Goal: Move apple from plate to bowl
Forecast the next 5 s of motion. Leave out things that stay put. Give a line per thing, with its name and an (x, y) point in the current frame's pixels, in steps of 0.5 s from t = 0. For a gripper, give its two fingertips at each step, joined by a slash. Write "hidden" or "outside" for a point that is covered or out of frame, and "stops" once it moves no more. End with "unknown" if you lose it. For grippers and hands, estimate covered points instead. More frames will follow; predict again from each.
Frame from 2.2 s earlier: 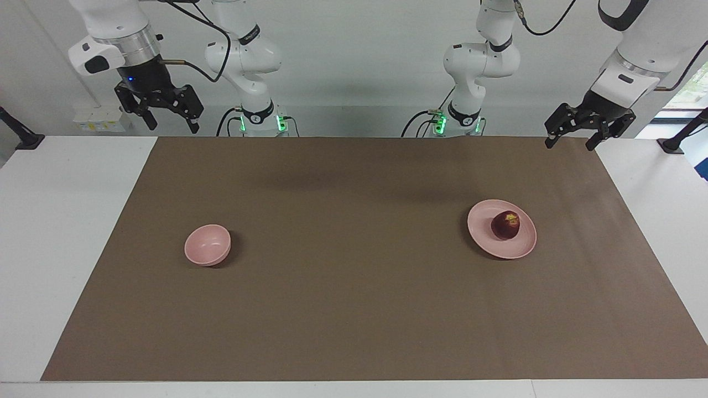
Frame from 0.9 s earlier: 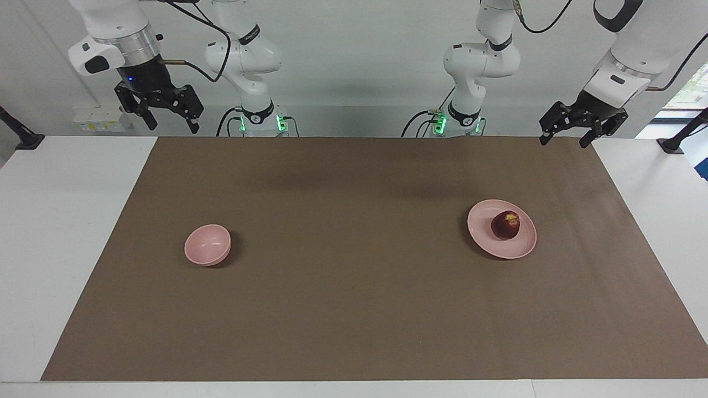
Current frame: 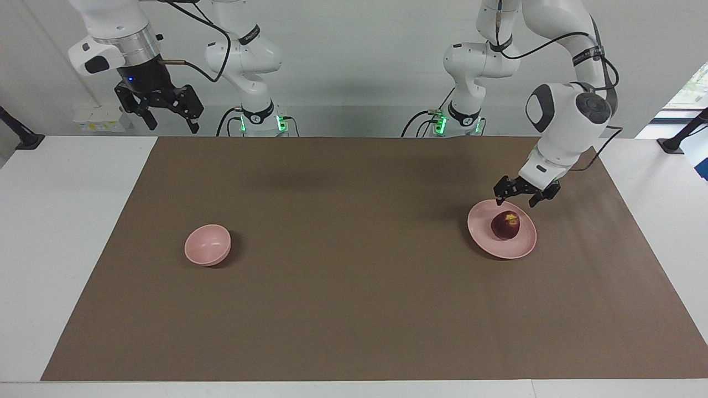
red apple: (506, 224) (506, 224) (505, 222) (504, 214) (520, 204) (538, 173) (540, 148) (529, 142) (502, 141) (483, 139) (481, 138)
robot's left gripper: (500, 203)/(531, 204) (492, 224)/(521, 225) (489, 226)/(513, 226) (490, 215)/(513, 216) (513, 204)/(539, 205) (526, 167)/(555, 169) (524, 140)/(552, 147) (514, 138)/(542, 146) (487, 139)/(514, 145) (468, 136)/(493, 143) (465, 134)/(490, 136)

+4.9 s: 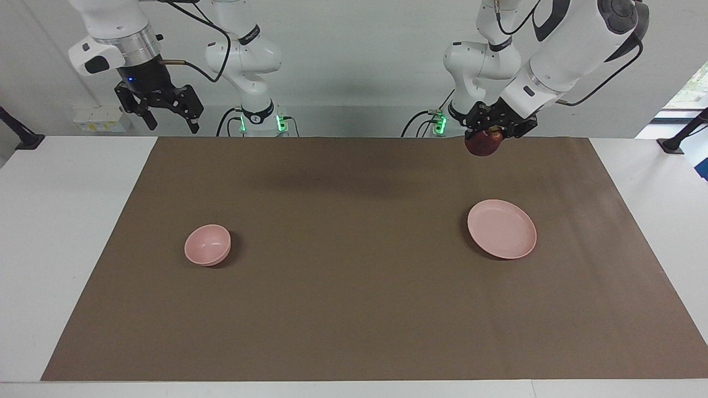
red apple: (483, 139) (471, 131) (447, 120) (404, 116) (385, 130) (367, 143) (366, 143) (366, 142) (362, 138) (359, 132) (358, 126)
robot's left gripper: (466, 135)/(491, 138) (444, 124)/(467, 124) (415, 111)/(435, 110) (392, 120)/(409, 112) (378, 136)/(389, 122) (359, 150)/(368, 134) (359, 150)/(368, 134) (358, 149)/(368, 133) (356, 146)/(366, 130) (352, 139)/(360, 122) (354, 133)/(361, 114)
robot's right gripper: (155, 127)/(195, 130) (155, 127)/(195, 130) (155, 127)/(195, 130) (155, 127)/(195, 130) (155, 127)/(195, 130) (155, 127)/(195, 130) (163, 128)/(202, 130) (221, 129)/(257, 121) (275, 144)/(304, 127) (317, 142)/(338, 119) (331, 132)/(346, 102)

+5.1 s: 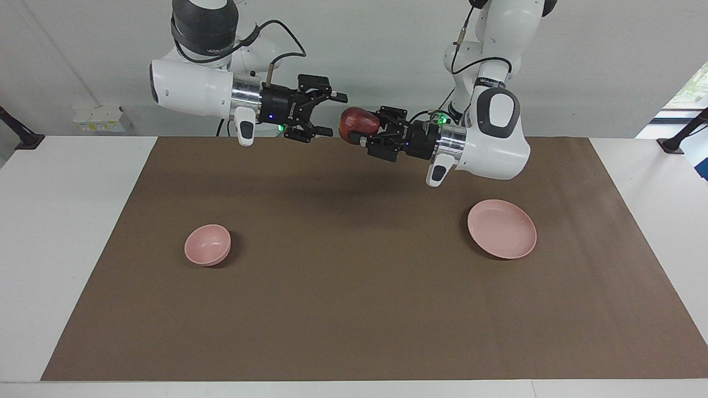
red apple: (357, 125) (350, 118) (345, 117) (341, 116) (342, 116) (341, 118) (326, 130) (291, 149) (231, 176) (202, 199) (199, 226)
robot's left gripper: (352, 134)/(359, 115) (339, 124)/(348, 106) (332, 121)/(341, 103) (332, 121)/(341, 103) (335, 126)/(346, 103) (348, 126)/(359, 108) (359, 136)/(375, 122) (375, 156)/(395, 142) (392, 167)/(416, 157) (399, 172)/(424, 160) (399, 172)/(424, 161)
robot's right gripper: (333, 131)/(347, 100) (336, 131)/(348, 98) (338, 131)/(348, 104) (339, 130)/(348, 105) (340, 130)/(350, 104) (336, 132)/(346, 107) (312, 147)/(327, 125) (273, 164)/(293, 147) (215, 181)/(241, 170) (187, 210)/(214, 198) (185, 233)/(212, 221)

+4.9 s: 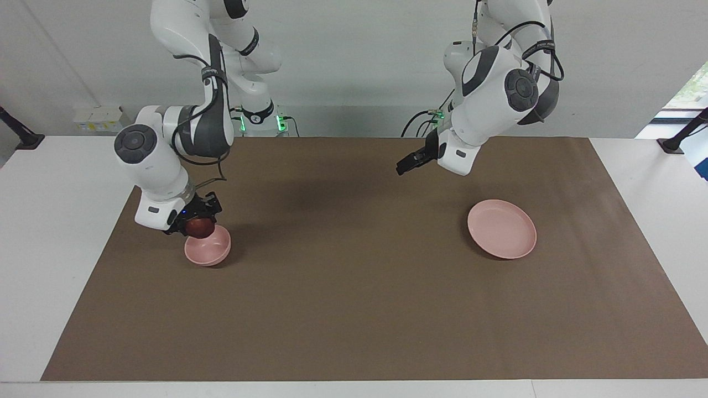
red apple: (199, 226) (199, 230) (202, 237) (206, 244) stops
robot's left gripper: (399, 172)/(424, 161) (411, 177)/(437, 165) (427, 169)/(456, 164) (438, 166)/(467, 162) (440, 165)/(470, 161) (451, 167)/(480, 162) (467, 168)/(494, 162) (493, 160)/(525, 158) (511, 137)/(548, 138) (520, 126)/(558, 129) (520, 126)/(557, 129)
robot's right gripper: (187, 231)/(214, 219) (186, 238)/(212, 225) (192, 248)/(217, 235) (191, 252)/(223, 236) (185, 239)/(223, 231) (172, 176)/(213, 171) (153, 156)/(197, 153) stops

